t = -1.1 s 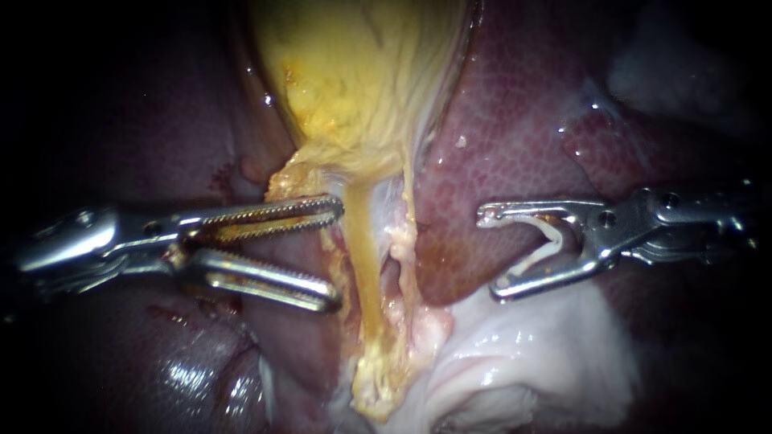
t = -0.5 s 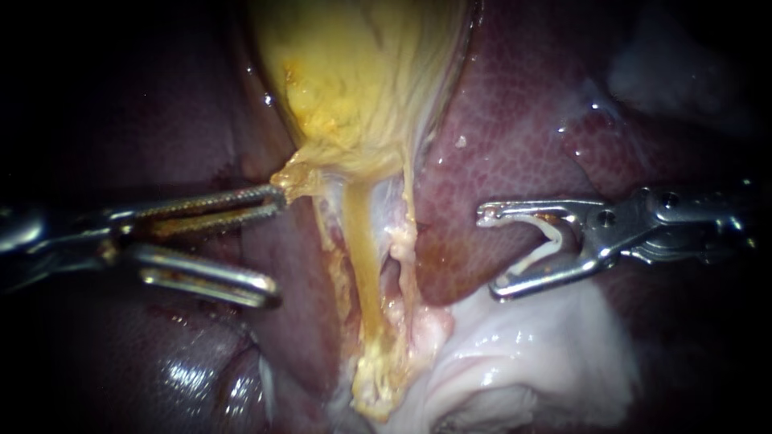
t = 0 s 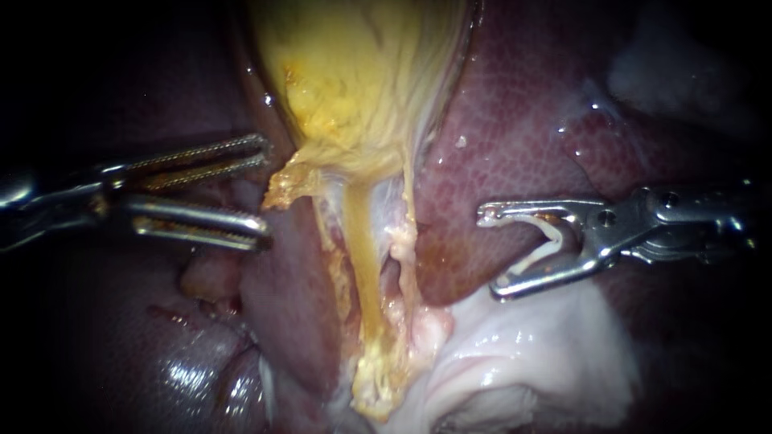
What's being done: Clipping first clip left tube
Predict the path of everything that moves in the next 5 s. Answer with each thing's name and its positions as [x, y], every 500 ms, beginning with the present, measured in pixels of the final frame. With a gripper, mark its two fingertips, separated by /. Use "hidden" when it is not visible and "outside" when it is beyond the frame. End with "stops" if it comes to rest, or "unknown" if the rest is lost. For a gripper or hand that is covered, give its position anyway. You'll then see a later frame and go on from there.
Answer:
white surgical clip: [528, 245] [528, 245] [528, 245] [495, 266] [435, 291] [387, 304] [370, 323] [364, 345] [349, 349] [332, 352] [335, 352]
yellow gallbladder: [355, 82] [362, 82] [357, 82] [343, 77] [338, 76] [339, 77] [339, 77] [339, 75] [344, 74] stops
yellow cystic duct: [364, 263] [370, 263] [363, 263] [338, 256] [330, 254] [330, 255] [328, 257] [323, 256] [326, 257] [332, 261] [333, 263]
left gripper: [269, 147]/[268, 235] [315, 148]/[333, 186] [312, 157]/[318, 169] [270, 149]/[275, 157] [257, 146]/[262, 156] [261, 151]/[265, 160] [261, 150]/[266, 159] [259, 138]/[264, 147] [276, 131]/[282, 141] [292, 133]/[298, 144] [289, 135]/[294, 146]
right gripper: [478, 215]/[492, 292] [478, 215]/[492, 292] [478, 215]/[492, 292] [446, 239]/[460, 315] [391, 263]/[400, 335] [353, 275]/[353, 342] [342, 295]/[339, 362] [329, 322]/[337, 391] [307, 329]/[321, 393] [291, 343]/[302, 380] [294, 354]/[299, 365]

